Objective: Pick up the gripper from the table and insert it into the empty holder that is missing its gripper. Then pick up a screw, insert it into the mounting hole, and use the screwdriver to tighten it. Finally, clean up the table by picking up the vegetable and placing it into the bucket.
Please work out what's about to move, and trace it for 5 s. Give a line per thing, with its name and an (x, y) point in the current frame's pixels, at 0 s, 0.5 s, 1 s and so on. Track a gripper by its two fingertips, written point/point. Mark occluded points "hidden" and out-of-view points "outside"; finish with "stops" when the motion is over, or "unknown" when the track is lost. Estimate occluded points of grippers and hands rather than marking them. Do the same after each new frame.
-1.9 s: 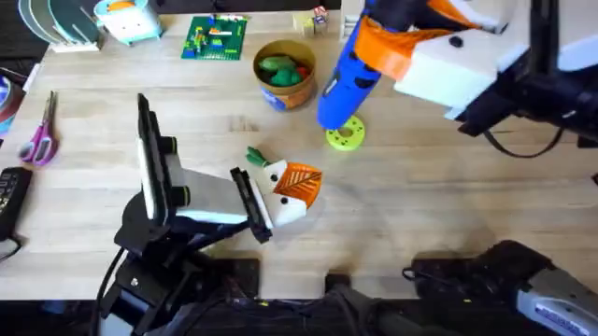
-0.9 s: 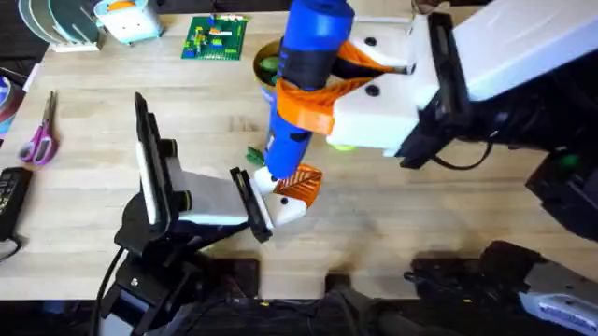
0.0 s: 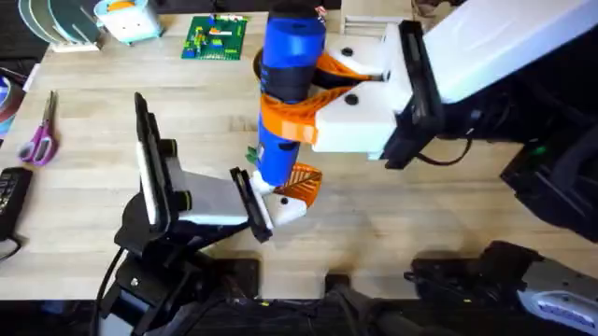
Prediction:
blue electric screwdriver: (285, 96) (279, 92) (279, 92) (276, 91) (273, 89) (270, 91) (266, 93) (264, 94) hidden hidden hidden
right gripper: (262, 108)/(275, 76) (256, 105)/(268, 73) (256, 105)/(268, 73) (252, 102)/(264, 69) (248, 99)/(261, 65) (245, 102)/(257, 69) (242, 105)/(253, 72) (261, 103)/(270, 73) (312, 95)/(318, 70) (363, 87)/(366, 67) (392, 83)/(392, 65)

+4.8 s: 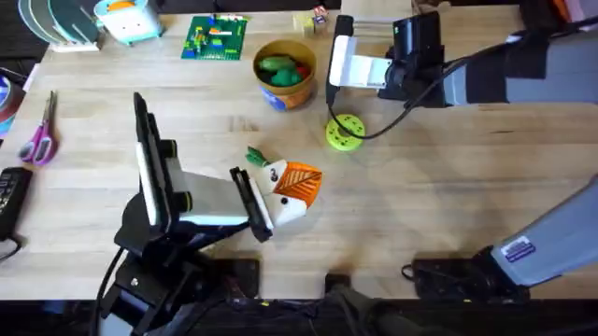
green toy vegetable: (266, 164) (266, 164) (266, 164) (266, 164) (266, 164) (266, 164) (266, 165) (265, 166) (264, 167) (273, 131) (282, 94)
left gripper: (321, 171)/(322, 174) (321, 171)/(322, 174) (310, 153)/(333, 194) (286, 151)/(320, 182) (251, 148)/(298, 155) (237, 147)/(286, 143) (240, 156)/(284, 149) (243, 168)/(283, 160) (245, 180)/(281, 171) (256, 142)/(287, 133) (267, 105)/(292, 94)
right gripper: (394, 82)/(394, 65) (390, 85)/(390, 64) (375, 74)/(383, 57) (366, 57)/(374, 43) (363, 50)/(370, 36) stops

